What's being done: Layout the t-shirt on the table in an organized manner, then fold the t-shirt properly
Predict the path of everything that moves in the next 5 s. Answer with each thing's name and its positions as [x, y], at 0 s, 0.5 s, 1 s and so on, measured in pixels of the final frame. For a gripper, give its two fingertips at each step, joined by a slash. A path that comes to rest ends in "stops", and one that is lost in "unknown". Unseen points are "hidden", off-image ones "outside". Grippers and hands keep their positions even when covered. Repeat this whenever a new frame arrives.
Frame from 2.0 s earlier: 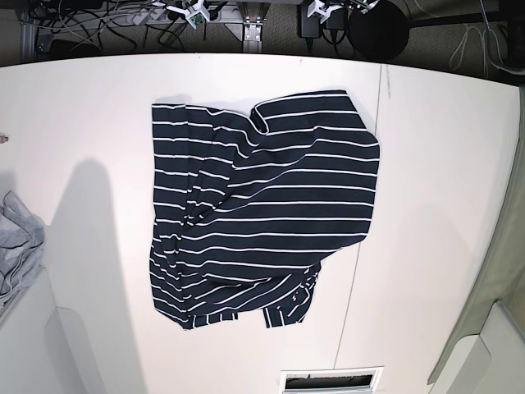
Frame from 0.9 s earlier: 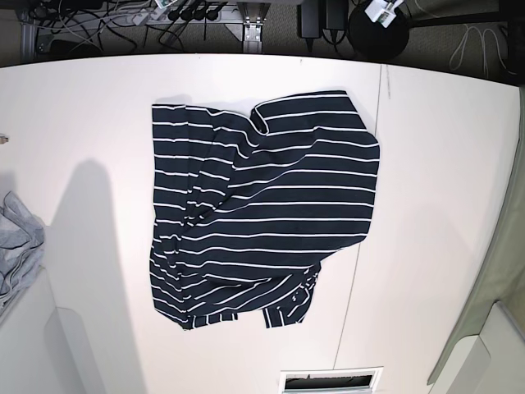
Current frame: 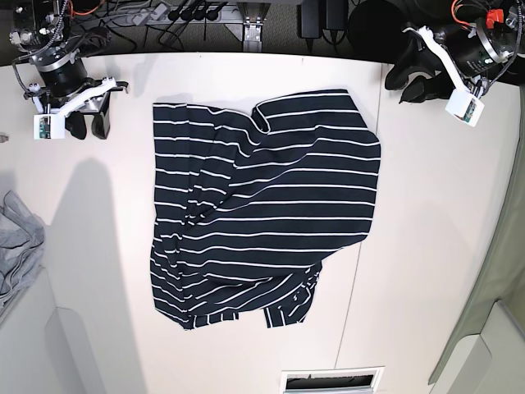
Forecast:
navy striped t-shirt: [258, 207] [258, 207] [258, 207] [258, 207] [257, 208] [259, 211] [254, 214] [249, 215] [249, 213] stops
robot's left gripper: [400, 100]/[381, 86] [419, 116]/[400, 108] [398, 123]/[379, 115] [374, 135]/[355, 127] [353, 149]/[336, 143] [380, 159]/[380, 159] [347, 152]/[346, 151] [289, 132]/[269, 111] [372, 186]/[349, 173] [378, 166]/[356, 157] [329, 137]/[311, 130]
robot's right gripper: [105, 133]/[87, 133] [159, 135]/[141, 133] [162, 134]/[162, 134] [158, 134]/[158, 134] [158, 134]/[158, 134] [160, 134]/[160, 134] [164, 135]/[164, 135] [163, 133]/[163, 133] [163, 134]/[163, 134] [163, 140]/[163, 140] [162, 143]/[162, 143]

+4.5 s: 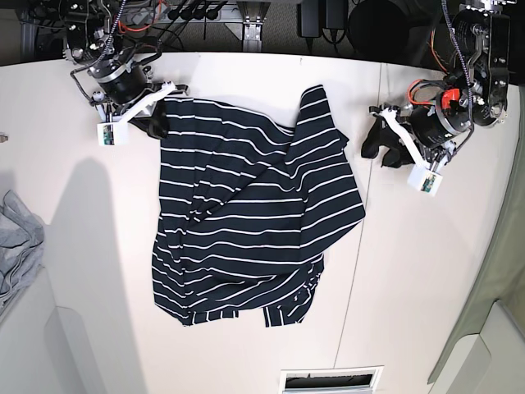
navy striped t-shirt: [250, 210] [248, 211] [246, 211] [247, 210] [248, 209] [252, 209] [304, 207] [304, 205] [304, 205] [314, 199] [323, 174]
robot's left gripper: [378, 166]/[356, 157] [329, 137]/[311, 130] [271, 145]/[250, 133] [295, 139]/[273, 124] [324, 146]/[302, 131] [305, 145]/[304, 144] [436, 198]/[435, 197] [424, 190]/[423, 189] [424, 189]/[423, 189] [467, 197]/[466, 196] [490, 205]/[475, 193]
robot's right gripper: [163, 140]/[163, 140] [162, 143]/[162, 143] [162, 143]/[162, 143] [162, 142]/[162, 142] [162, 142]/[162, 142] [162, 142]/[162, 142] [131, 145]/[131, 145] [173, 149]/[152, 149] [265, 155]/[244, 158] [261, 156]/[260, 157] [259, 104]/[238, 112]

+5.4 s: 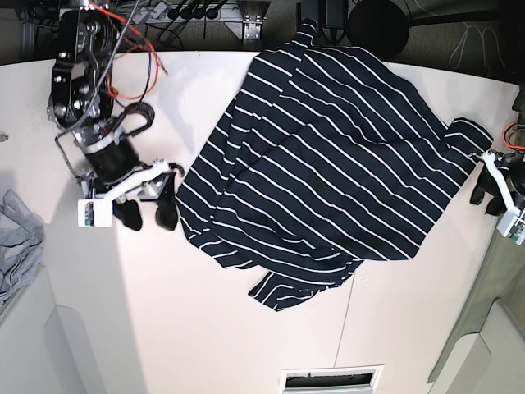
navy striped t-shirt: [325, 166] [323, 166] [323, 168] [323, 157] [320, 151] [319, 150] [325, 151] [331, 152] [334, 150] [336, 148] [336, 145]
robot's left gripper: [480, 214]/[462, 203] [424, 178]/[406, 169] [422, 159]/[417, 158] [429, 176]/[424, 175] [430, 184]/[425, 183] [426, 185]/[421, 183] [390, 172]/[385, 170] [391, 173]/[386, 171] [431, 236]/[413, 229] [353, 262]/[334, 246] [309, 229]/[308, 228]
robot's right gripper: [176, 230]/[147, 229] [212, 245]/[188, 240] [212, 264]/[210, 264] [183, 172]/[181, 173] [193, 216]/[168, 220] [257, 217]/[237, 219] [336, 250]/[335, 250] [400, 162]/[378, 187] [281, 245]/[254, 251] [246, 194]/[220, 195] [239, 177]/[237, 178]

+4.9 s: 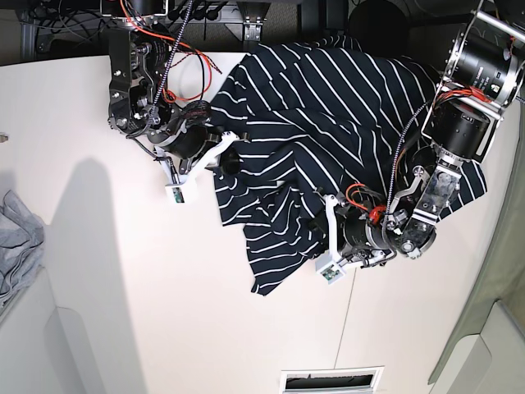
navy striped t-shirt: [336, 146] [333, 142] [330, 138] [328, 136] [330, 140] [332, 143] [323, 158] [316, 168] [316, 168] [324, 166] [361, 135]
robot's left gripper: [316, 241]/[301, 225] [373, 278]/[372, 277] [359, 214]/[357, 212] [386, 238]/[376, 232] [386, 174]/[375, 168] [326, 159]/[314, 153] [316, 206]/[304, 202] [329, 226]/[319, 224] [327, 220]/[318, 218] [385, 232]/[376, 231] [445, 260]/[437, 261]
robot's right gripper: [238, 177]/[236, 177] [218, 174]/[216, 175] [190, 143]/[188, 144] [216, 216]/[195, 221] [289, 177]/[275, 184] [327, 208]/[326, 209] [376, 152]/[375, 152] [367, 158]/[345, 177] [269, 250]/[246, 252] [315, 250]/[314, 250] [411, 100]/[401, 125]

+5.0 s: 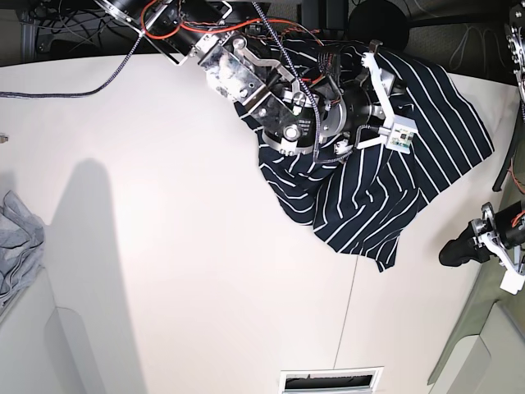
navy striped t-shirt: [361, 135] [352, 134] [345, 133] [343, 134] [327, 151] [315, 171] [313, 150] [313, 149] [313, 149] [313, 153] [313, 159]
robot's left gripper: [445, 260]/[437, 261] [386, 229]/[372, 227] [341, 214]/[324, 205] [336, 208]/[335, 207] [389, 318]/[387, 318] [421, 306]/[419, 306] [389, 192]/[383, 192] [425, 243]/[411, 243] [371, 244]/[351, 233] [346, 229]/[345, 228] [436, 284]/[435, 284]
robot's right gripper: [411, 100]/[401, 125] [347, 216]/[324, 231] [265, 201]/[239, 207] [276, 181]/[275, 181] [213, 297]/[212, 297] [168, 242]/[167, 242] [183, 191]/[162, 194] [204, 252]/[181, 256] [245, 232]/[232, 235] [245, 251]/[244, 251] [212, 260]/[211, 260]

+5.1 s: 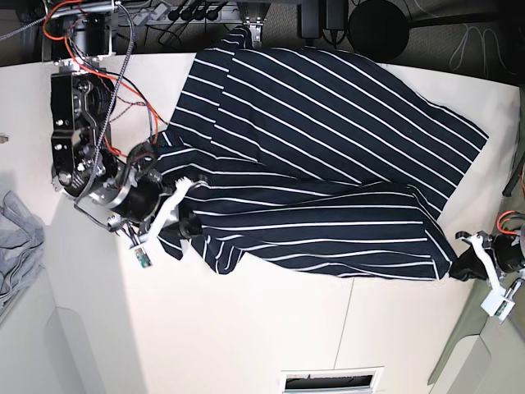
navy striped t-shirt: [313, 160] [300, 152] [293, 148] [294, 148] [295, 147] [306, 145] [305, 137] [298, 132] [294, 131] [291, 131] [291, 140]
robot's left gripper: [446, 277]/[445, 277] [416, 185]/[415, 184] [419, 202]/[407, 196] [410, 239]/[390, 227] [388, 215]/[369, 198] [401, 211]/[400, 210] [384, 196]/[383, 195] [387, 159]/[374, 141] [377, 187]/[362, 171] [361, 155]/[348, 140] [354, 173]/[339, 158]
robot's right gripper: [200, 240]/[199, 241] [194, 177]/[193, 177] [204, 171]/[183, 179] [191, 241]/[168, 246] [204, 207]/[194, 210] [211, 207]/[209, 207] [177, 160]/[176, 161] [179, 150]/[159, 159] [244, 209]/[222, 221] [252, 181]/[251, 182] [241, 259]/[240, 260]

